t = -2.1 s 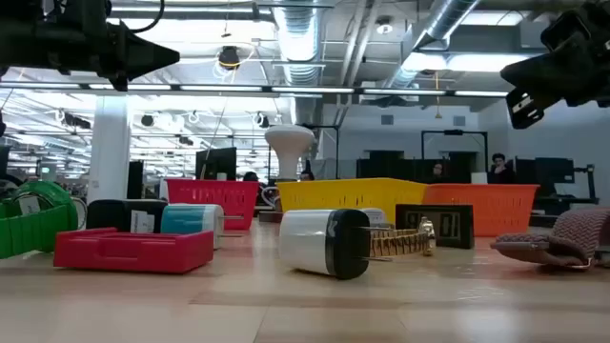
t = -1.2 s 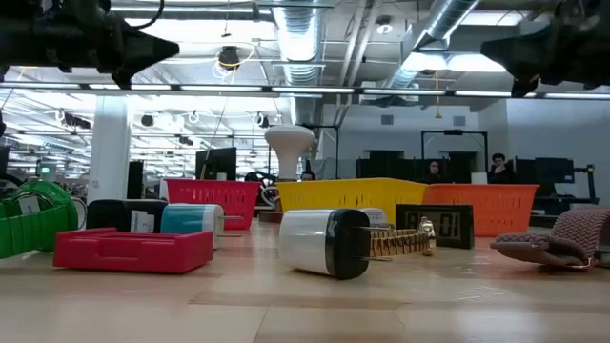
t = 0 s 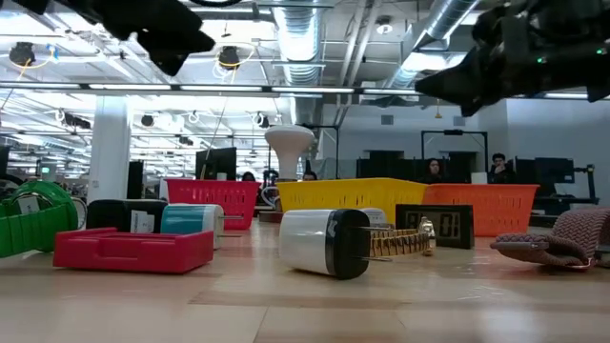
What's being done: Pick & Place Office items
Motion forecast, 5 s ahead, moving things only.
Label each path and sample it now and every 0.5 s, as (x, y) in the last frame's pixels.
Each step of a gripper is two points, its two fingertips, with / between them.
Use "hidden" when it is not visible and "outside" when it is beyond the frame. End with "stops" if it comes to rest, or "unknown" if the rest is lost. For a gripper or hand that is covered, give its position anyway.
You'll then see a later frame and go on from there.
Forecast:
green wristwatch: (32, 219) (32, 219) (32, 219) (34, 219) (85, 155) (173, 99) (229, 136) (221, 173) hidden hidden hidden
robot's left gripper: (210, 46)/(198, 29) (110, 128)/(81, 107) (78, 197)/(42, 187) (59, 224)/(22, 219) (52, 199)/(44, 197) (225, 82)/(224, 81) (235, 148)/(235, 148) (227, 186)/(227, 187) (226, 190)/(226, 192) (226, 186)/(227, 190) (235, 122)/(236, 120)
robot's right gripper: (412, 89)/(412, 89) (382, 104)/(382, 104) (373, 105)/(373, 105) (373, 106)/(373, 106) stops

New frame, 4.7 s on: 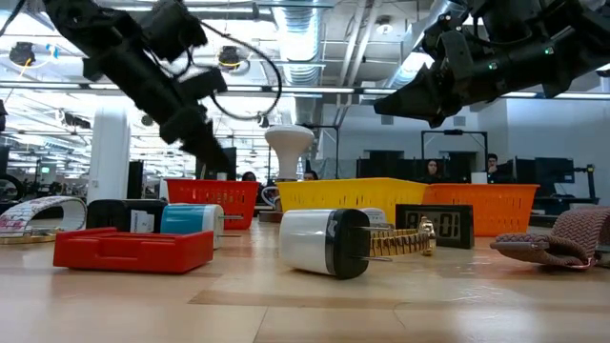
white and black wall charger: (326, 243) (326, 243) (326, 243) (326, 243) (326, 243) (326, 243) (326, 243) (326, 243) (326, 243) (385, 246) (423, 249)
robot's left gripper: (232, 164)/(233, 166) (234, 115)/(234, 112) (227, 128)/(227, 126) (230, 123)/(231, 120) (235, 115)/(236, 112) (237, 112)/(238, 109) (239, 108)/(240, 104) (243, 100)/(243, 95) stops
robot's right gripper: (374, 109)/(374, 109) (376, 105)/(375, 108) (386, 91)/(384, 97) (410, 80)/(406, 89) (441, 139)/(425, 152) (402, 135)/(378, 153) (363, 84)/(349, 137) (300, 75)/(313, 127) (305, 143)/(323, 177) (308, 236)/(329, 250) (331, 177)/(326, 194)

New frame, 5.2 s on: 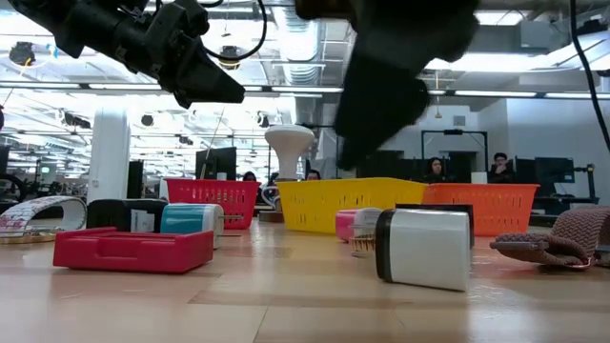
white and black wall charger: (422, 249) (425, 249) (485, 251) (534, 249) (531, 249) (531, 249) (531, 249) (531, 249) (519, 248) stops
robot's right gripper: (352, 138)/(353, 169) (415, 176)/(410, 201) (426, 250)/(419, 254) (495, 237)/(433, 228) outside/(497, 164) (578, 199)/(472, 182) (564, 209)/(462, 192) (573, 208)/(467, 189) (565, 231)/(469, 212) (580, 232)/(469, 213) (562, 230)/(458, 215)

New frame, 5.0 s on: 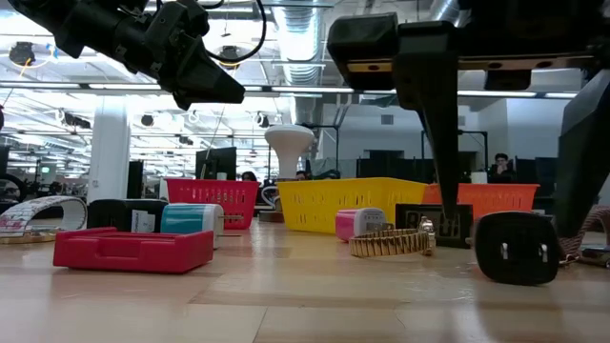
white and black wall charger: (516, 248) (518, 248) (511, 248) (518, 249) (519, 249) (442, 156) (381, 150) hidden hidden hidden hidden
robot's right gripper: (562, 230)/(458, 215) (563, 267)/(461, 250) (564, 263)/(470, 252) (569, 289)/(480, 275) (560, 287)/(483, 275) (457, 171)/(415, 173) (387, 164)/(369, 165) (348, 187)/(332, 187) (342, 199)/(322, 197) (342, 169)/(332, 170) (400, 114)/(389, 123)

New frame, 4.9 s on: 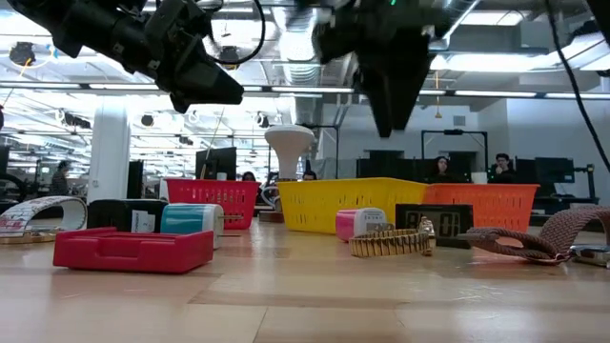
black digital clock: (435, 226) (435, 226) (435, 226) (435, 226) (435, 226) (434, 226) (437, 221) (446, 210) (454, 198) (469, 171) (481, 152)
robot's left gripper: (242, 100)/(242, 93) (242, 94)/(242, 87) (246, 89)/(247, 82) (252, 74)/(252, 65) stops
robot's right gripper: (397, 129)/(385, 136) (452, 142)/(444, 150) (450, 181)/(451, 184) (437, 179)/(442, 186) (453, 233)/(455, 230) (453, 252)/(454, 246) (433, 247)/(438, 244) (432, 246)/(435, 245) (436, 241)/(438, 240) (468, 158)/(469, 158) (464, 178)/(466, 177)

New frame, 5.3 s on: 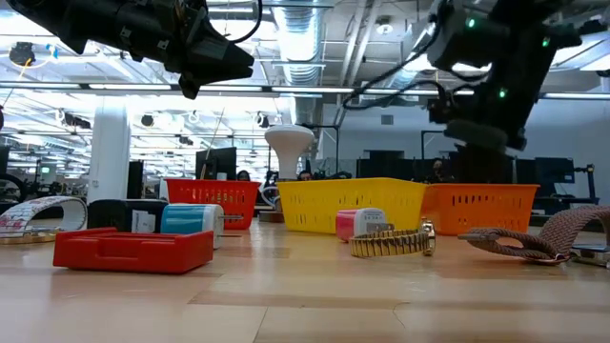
black digital clock: (478, 169) (473, 186) hidden hidden hidden hidden hidden hidden hidden hidden hidden
robot's left gripper: (253, 71)/(253, 63) (253, 71)/(253, 63) (252, 68)/(252, 58) (242, 64)/(238, 53) (223, 66)/(214, 59) (200, 124)/(190, 116) (141, 191)/(136, 189) (142, 210)/(138, 211) (140, 220)/(136, 220) (136, 223)/(136, 223) (170, 182)/(170, 182)
robot's right gripper: (465, 202)/(467, 201) (453, 206)/(456, 205) (420, 160)/(414, 157) (455, 120)/(446, 127) (451, 66)/(440, 80) (448, 75)/(438, 90) (441, 94)/(432, 106) (413, 90)/(409, 99) stops

